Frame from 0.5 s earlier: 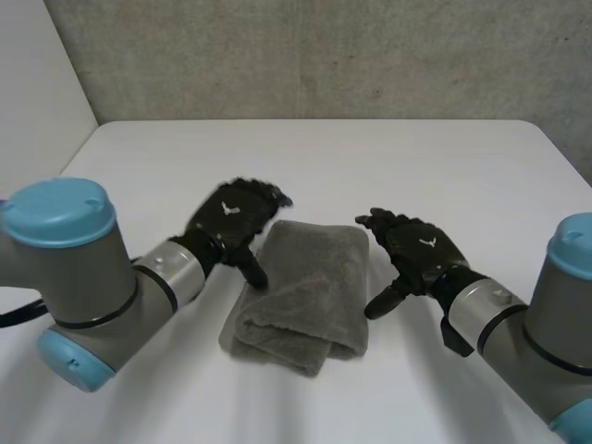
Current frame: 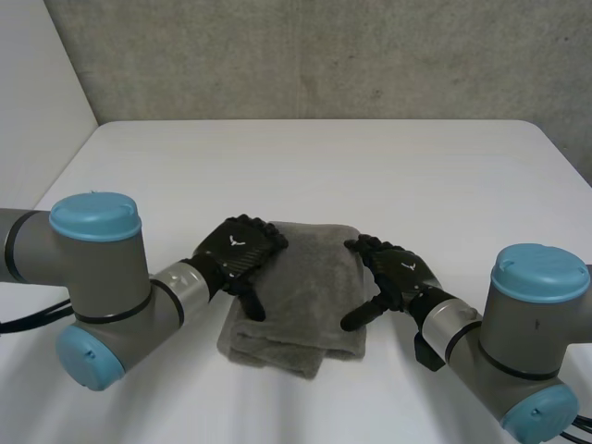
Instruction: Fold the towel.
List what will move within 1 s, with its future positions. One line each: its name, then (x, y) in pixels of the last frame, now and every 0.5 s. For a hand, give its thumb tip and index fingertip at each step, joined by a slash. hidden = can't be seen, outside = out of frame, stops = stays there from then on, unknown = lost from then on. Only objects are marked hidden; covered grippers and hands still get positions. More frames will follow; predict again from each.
left hand: (259, 316)/(285, 244) (252, 315)/(274, 243) (216, 163)/(202, 60)
right hand: (345, 325)/(347, 244) (354, 323)/(351, 241) (443, 184)/(436, 72)

